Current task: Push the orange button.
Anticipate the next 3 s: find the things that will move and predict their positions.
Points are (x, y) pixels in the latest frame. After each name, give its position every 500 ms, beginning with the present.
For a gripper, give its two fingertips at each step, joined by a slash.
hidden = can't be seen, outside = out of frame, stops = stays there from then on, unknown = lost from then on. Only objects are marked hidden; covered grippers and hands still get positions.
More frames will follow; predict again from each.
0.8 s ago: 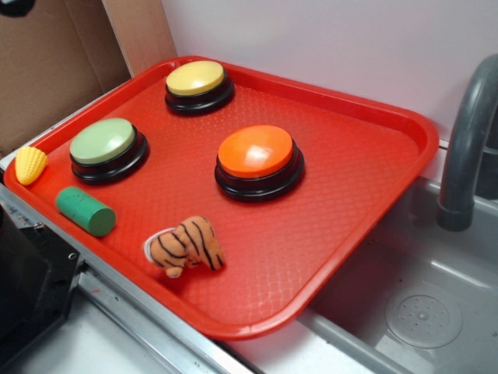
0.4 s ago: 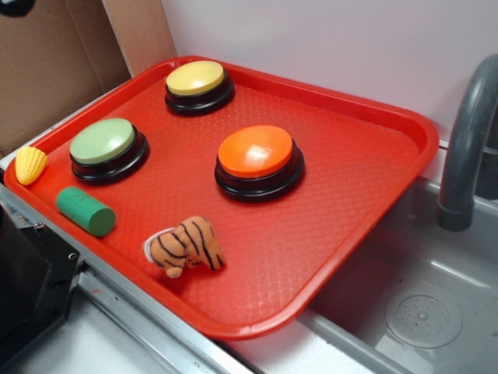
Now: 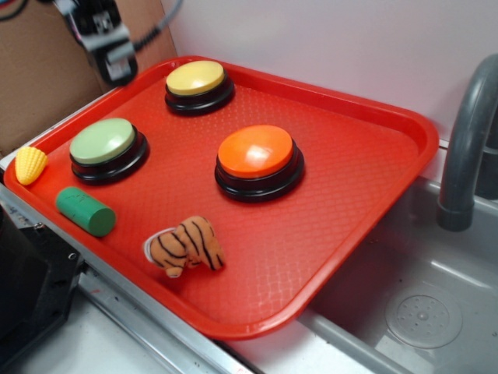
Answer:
robot's right gripper: (104, 48)/(128, 76) (193, 117)/(214, 152) (233, 132)/(267, 160) (237, 134)/(274, 164) (231, 128)/(270, 153) (169, 87)/(207, 115) (133, 39)/(167, 61)

